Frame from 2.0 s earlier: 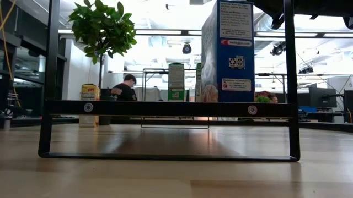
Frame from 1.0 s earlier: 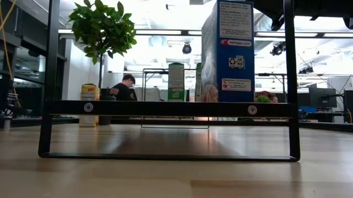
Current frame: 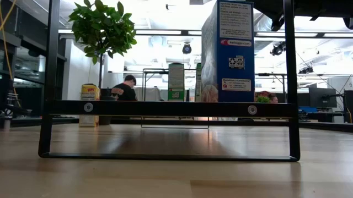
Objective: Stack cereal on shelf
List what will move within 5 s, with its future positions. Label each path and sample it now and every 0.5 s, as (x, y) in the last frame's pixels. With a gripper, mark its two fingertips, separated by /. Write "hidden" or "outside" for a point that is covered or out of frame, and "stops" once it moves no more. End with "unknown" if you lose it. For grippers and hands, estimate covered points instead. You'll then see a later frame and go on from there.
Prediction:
blue Frosted Flakes cereal box: hidden (11, 38) (90, 23) (128, 19) (135, 36) (138, 46) (140, 48) (142, 49) stops
robot's left gripper: outside outside outside outside outside (147, 18)/(138, 5) (148, 13)/outside (153, 13)/outside outside outside outside

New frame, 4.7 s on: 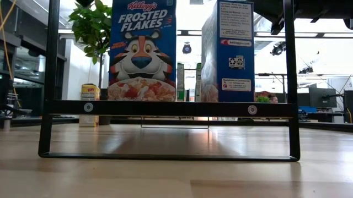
blue Frosted Flakes cereal box: (142, 50) (142, 50) (143, 50) (147, 53) (152, 53) stops
robot's left gripper: outside outside outside (125, 6)/(125, 6) (126, 27)/(126, 27) (139, 40)/(139, 40) (134, 39)/(134, 39) (118, 23)/(118, 23) (95, 59)/(103, 61) (84, 69)/(100, 68) (86, 70)/(102, 69)

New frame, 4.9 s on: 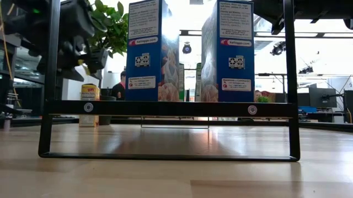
small yellow box: (89, 105) (89, 105) (89, 105) (89, 105) (89, 105) (89, 105) (89, 105) (90, 104) (94, 96) (100, 57) (126, 37)
robot's left gripper: (83, 70)/(100, 68) (86, 72)/(103, 71) (85, 75)/(102, 74) (85, 75)/(102, 74) (85, 76)/(102, 75) (87, 77)/(104, 76) (83, 87)/(101, 88) (85, 89)/(98, 89) (95, 81)/(102, 80) (106, 43)/(111, 40) (137, 8)/(137, 3)
robot's right gripper: (245, 6)/(245, 6) (245, 6)/(245, 6) (245, 6)/(245, 6) (245, 6)/(245, 6) (245, 8)/(244, 11) (245, 6)/(244, 16) stops

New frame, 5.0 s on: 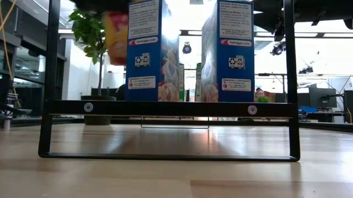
small yellow box: (126, 37) (145, 54) (164, 70) (168, 73) (171, 73) (171, 73) (171, 73) (169, 74) stops
robot's left gripper: (137, 8)/(137, 3) (158, 28)/(157, 24) (169, 50)/(168, 46) (162, 48)/(160, 43) (138, 47)/(135, 42) (134, 37)/(134, 37) (136, 54)/(136, 54) (152, 67)/(152, 67) (152, 76)/(152, 76) (146, 72)/(146, 72) (150, 62)/(150, 62)

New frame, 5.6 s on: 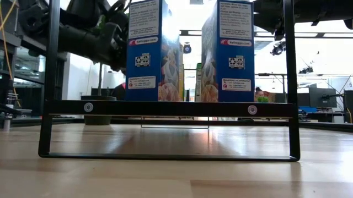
robot's left gripper: (158, 59)/(158, 59) (154, 56)/(154, 56) (115, 33)/(115, 33) (98, 28)/(98, 28) (98, 19)/(98, 19) (93, 24)/(93, 24) (88, 47)/(88, 47) (88, 47)/(88, 47) (84, 29)/(84, 29) (81, 24)/(81, 24) (82, 25)/(82, 25)
robot's right gripper: (244, 8)/(244, 18) (244, 8)/(244, 18) (247, 0)/(247, 9) (249, 13)/(248, 22) (274, 22)/(273, 23) (270, 37)/(270, 37) (265, 52)/(265, 52) (266, 68)/(266, 68) (267, 62)/(267, 62) (270, 52)/(270, 52) (269, 53)/(269, 53)

